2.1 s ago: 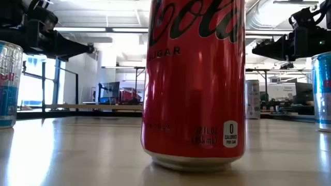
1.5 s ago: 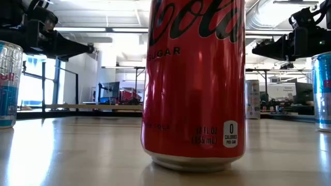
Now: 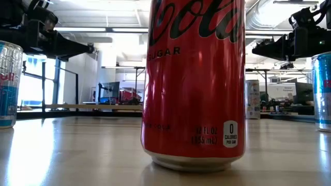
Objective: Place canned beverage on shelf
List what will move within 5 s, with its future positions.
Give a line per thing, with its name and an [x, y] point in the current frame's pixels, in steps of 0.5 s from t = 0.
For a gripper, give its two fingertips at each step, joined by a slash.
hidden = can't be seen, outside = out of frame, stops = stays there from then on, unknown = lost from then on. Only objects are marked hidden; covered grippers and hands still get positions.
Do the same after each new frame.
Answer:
blue and silver Red Bull can: [325, 92] [325, 92] [325, 92] [325, 92] [325, 92] [325, 92] [316, 85] [292, 69] [277, 59] hidden hidden
robot's left gripper: [90, 49]/[90, 49] [90, 48]/[90, 48] [91, 45]/[91, 45] [91, 44]/[91, 44] [91, 45]/[91, 45] [91, 45]/[91, 45] [91, 46]/[91, 46] [91, 46]/[91, 46] [91, 46]/[91, 46] [91, 36]/[91, 36] [91, 25]/[91, 25]
robot's right gripper: [252, 51]/[252, 51] [255, 29]/[255, 29] [241, 39]/[241, 39] [239, 24]/[239, 24] [299, 32]/[299, 36] [326, 42]/[325, 48] outside/[330, 64] outside [237, 28]/[241, 37] [180, 30]/[184, 38] [175, 47]/[179, 53]

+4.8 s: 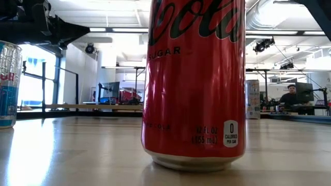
robot's left gripper: [91, 30]/[91, 30] [93, 27]/[93, 27] [96, 34]/[96, 34] [97, 35]/[97, 35] [98, 39]/[98, 39] [98, 39]/[98, 39] [98, 38]/[98, 38] [99, 42]/[99, 42] stops
robot's right gripper: [174, 36]/[178, 43] [175, 70]/[178, 74] [172, 83]/[175, 86] [159, 72]/[164, 77] [169, 41]/[170, 43] [168, 42]/[168, 43] [155, 52]/[160, 59] [150, 65]/[155, 71] [149, 71]/[153, 76] [143, 59]/[147, 64] [146, 41]/[149, 44]

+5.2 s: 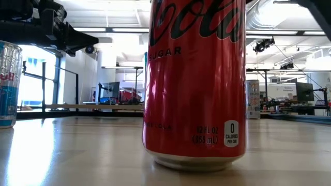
robot's right gripper: [148, 53]/[151, 55] [149, 65]/[152, 67] [151, 68]/[154, 71] [153, 72]/[156, 74] [151, 72]/[154, 75] [150, 72]/[155, 75] [150, 62]/[154, 64] [154, 51]/[156, 52] [128, 30]/[128, 30] [150, 30]/[150, 30] [202, 38]/[202, 38]

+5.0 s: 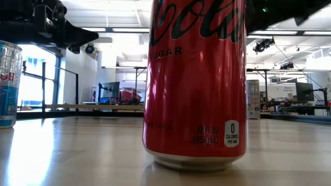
robot's left gripper: [99, 37]/[99, 37] [104, 48]/[104, 48] [105, 51]/[105, 51] [114, 44]/[114, 44] [148, 39]/[148, 38] [159, 41]/[160, 33] [158, 35]/[155, 19] [163, 41]/[161, 25] [169, 53]/[167, 38] [173, 56]/[174, 42] [173, 56]/[175, 45]
robot's right gripper: [202, 38]/[202, 38] [207, 48]/[207, 48] [207, 43]/[206, 48] [204, 44]/[204, 48] [201, 47]/[201, 48] [201, 49]/[201, 49] [207, 50]/[207, 50] [211, 43]/[211, 43] [194, 53]/[194, 53] [185, 56]/[185, 56] [184, 57]/[184, 57]

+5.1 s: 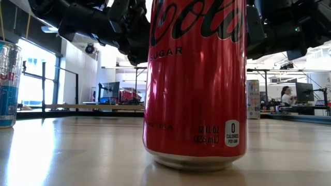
slim white beverage can: hidden [150, 65] [135, 63] [132, 75] [133, 85] stops
robot's left gripper: [173, 57]/[175, 46] [154, 39]/[158, 31] [135, 38]/[139, 35] [135, 59]/[138, 57] [135, 70]/[139, 68] [135, 70]/[139, 68] [135, 70]/[139, 68] [134, 70]/[138, 68] [131, 56]/[135, 52] [129, 45]/[130, 41] [129, 60]/[129, 60]

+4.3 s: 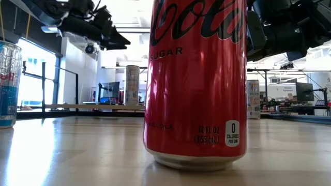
robot's left gripper: [128, 48]/[131, 43] [129, 54]/[129, 53] [134, 66]/[134, 66] [133, 77]/[133, 77] [132, 77]/[132, 77] [132, 77]/[132, 77] [132, 78]/[132, 78] [132, 77]/[132, 77] [128, 79]/[128, 79] [124, 80]/[124, 80] [124, 89]/[124, 89]

